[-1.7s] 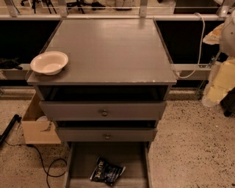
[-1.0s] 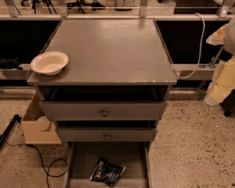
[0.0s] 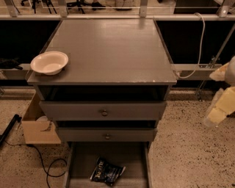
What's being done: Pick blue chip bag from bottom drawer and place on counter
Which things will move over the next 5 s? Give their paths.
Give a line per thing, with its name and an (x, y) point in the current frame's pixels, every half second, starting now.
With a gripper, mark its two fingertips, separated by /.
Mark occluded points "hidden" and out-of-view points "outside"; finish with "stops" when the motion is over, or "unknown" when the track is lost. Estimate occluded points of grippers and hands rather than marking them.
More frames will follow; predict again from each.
robot gripper with yellow fingers: (207, 124)/(210, 76) (199, 137)/(200, 88) (195, 142)/(195, 93) (201, 140)/(202, 93) (200, 141)/(204, 99) (195, 144)/(204, 109) (185, 153)/(200, 118) (176, 162)/(193, 124) (174, 163)/(191, 125) (170, 166)/(188, 130) (156, 166)/(177, 136)

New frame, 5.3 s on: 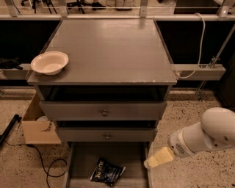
robot gripper with yellow fingers: (146, 165)/(170, 139) (144, 165)/(167, 140) (141, 171)/(163, 148) (131, 174)/(151, 153) (120, 173)/(140, 153) (116, 176)/(135, 157) (111, 177)/(131, 159) (110, 176)/(129, 159) (108, 176)/(126, 160) (105, 177)/(123, 161) (101, 174)/(119, 160)

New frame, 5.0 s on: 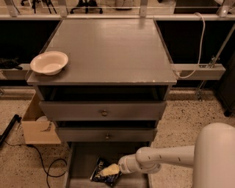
robot gripper with yellow fingers: (101, 174)/(119, 160) (101, 175)/(119, 162) (99, 176)/(117, 164) (99, 175)/(117, 164) (100, 174)/(117, 164) (101, 174)/(118, 164) (101, 175)/(117, 165) (102, 177)/(118, 167) (103, 179)/(119, 169) (101, 179)/(119, 168) (100, 180)/(119, 168)

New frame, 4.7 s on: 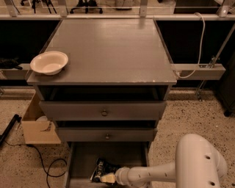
blue chip bag: (106, 172) (106, 172) (105, 172) (104, 171) (102, 171) (102, 171) (102, 170) (104, 170) (108, 167) (112, 167) (114, 167)
robot gripper with yellow fingers: (101, 180)/(119, 168) (100, 180)/(119, 168) (100, 180)/(119, 168) (100, 180)/(117, 168) (101, 179)/(116, 169) (106, 175)/(111, 172) (107, 174)/(110, 173) (109, 174)/(111, 172) (112, 171)/(114, 170) (115, 169)/(117, 168) (118, 168)/(120, 167)

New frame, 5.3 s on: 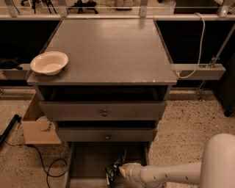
blue chip bag: (116, 169) (116, 170) (116, 170) (118, 165) (122, 163) (126, 161) (128, 156) (134, 150) (151, 151) (151, 150) (150, 142)
robot gripper with yellow fingers: (119, 168)/(121, 166) (120, 168)/(122, 167) (121, 169)/(123, 167) (122, 164)/(124, 162) (127, 160)/(129, 159) (131, 157)/(133, 155) (132, 153)/(134, 151) (138, 147)/(140, 146) (156, 149)/(159, 147) (156, 147)/(159, 144) (157, 139)/(159, 137)

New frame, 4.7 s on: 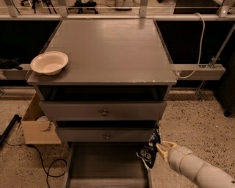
blue chip bag: (150, 148) (150, 140) (155, 135) (163, 132) (161, 128) (156, 123) (153, 113) (160, 107) (163, 101) (160, 92) (161, 75)
robot gripper with yellow fingers: (156, 145)/(159, 143) (157, 136)/(160, 133) (162, 130)/(165, 128) (170, 126)/(173, 124) (168, 122)/(171, 120) (163, 116)/(166, 114) (160, 106)/(163, 103) (166, 96)/(169, 93) (167, 85)/(170, 82) (164, 73)/(167, 70) (166, 56)/(169, 53)

